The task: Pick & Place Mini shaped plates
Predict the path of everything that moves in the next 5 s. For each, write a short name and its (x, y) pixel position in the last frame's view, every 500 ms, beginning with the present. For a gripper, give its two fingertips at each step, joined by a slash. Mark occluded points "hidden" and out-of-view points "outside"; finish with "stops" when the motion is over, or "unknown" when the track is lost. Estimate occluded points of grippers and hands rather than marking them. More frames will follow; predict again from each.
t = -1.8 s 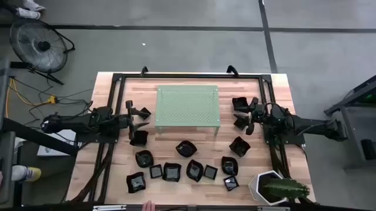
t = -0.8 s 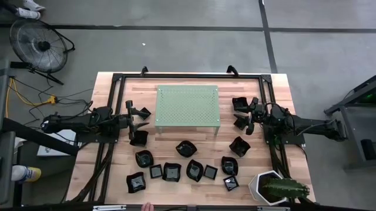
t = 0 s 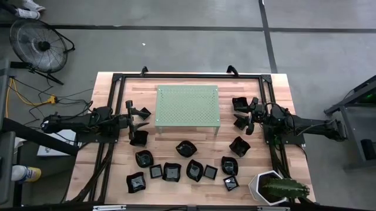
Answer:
robot's right gripper: (233, 114)/(234, 109) (233, 114)/(234, 109) (241, 99)/(243, 95) (250, 92)/(255, 90) (249, 96)/(254, 94) (245, 101)/(250, 100) (246, 104)/(250, 103) (245, 105)/(249, 104) (244, 105)/(249, 105) stops

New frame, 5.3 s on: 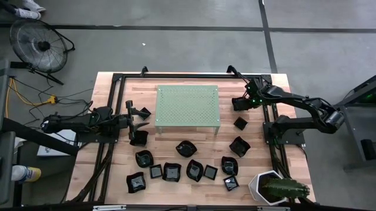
black wavy bowl: (240, 104) (239, 104) (241, 94) (237, 85) (227, 86) (216, 89) (212, 92) (211, 93) stops
robot's right gripper: (246, 105)/(246, 105) (246, 104)/(246, 104) (249, 95)/(249, 95) (244, 85)/(244, 85) (228, 90)/(228, 90) (219, 93)/(219, 93) (217, 95)/(217, 95) (218, 97)/(218, 97) (217, 97)/(218, 97) (219, 94)/(221, 94) (233, 97)/(235, 96)

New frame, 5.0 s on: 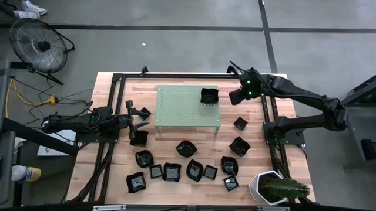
robot's right gripper: (232, 96)/(235, 95) (237, 108)/(238, 106) (236, 116)/(238, 114) (239, 122)/(241, 120) (238, 127)/(241, 123) (236, 130)/(240, 124) (237, 128)/(241, 124) (238, 129)/(241, 126) stops

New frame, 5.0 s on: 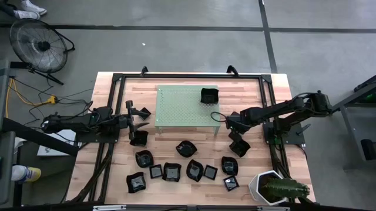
robot's right gripper: (239, 128)/(239, 128) (243, 124)/(243, 124) (242, 110)/(243, 110) (227, 97)/(227, 97) (200, 96)/(200, 96) (189, 103)/(189, 103) (189, 105)/(189, 105) (193, 104)/(193, 104) (193, 106)/(193, 106) (191, 107)/(191, 106) (191, 109)/(191, 105)

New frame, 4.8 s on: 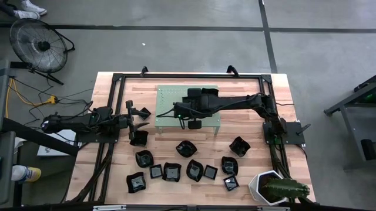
robot's right gripper: (191, 108)/(191, 105) (193, 109)/(192, 103) (203, 114)/(203, 108) (210, 129)/(211, 123) (220, 145)/(220, 139) (232, 181)/(231, 175) (234, 191)/(233, 185) (235, 193)/(233, 188) (233, 191)/(231, 186) (234, 193)/(231, 187) (233, 191)/(232, 189)

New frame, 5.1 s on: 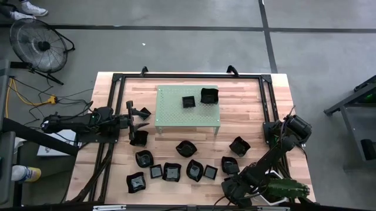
small black square plate: hidden hidden hidden hidden (223, 178) (210, 162) (196, 147) (182, 135) (182, 121) (185, 107) (188, 96)
robot's right gripper: (233, 191)/(233, 190) (234, 193)/(234, 193) (231, 193)/(231, 193) (232, 191)/(232, 191) (228, 183)/(228, 183) (212, 161)/(212, 161) (199, 149)/(199, 149) (186, 138)/(186, 138) (182, 119)/(182, 119) (186, 104)/(186, 104) (190, 100)/(190, 100)

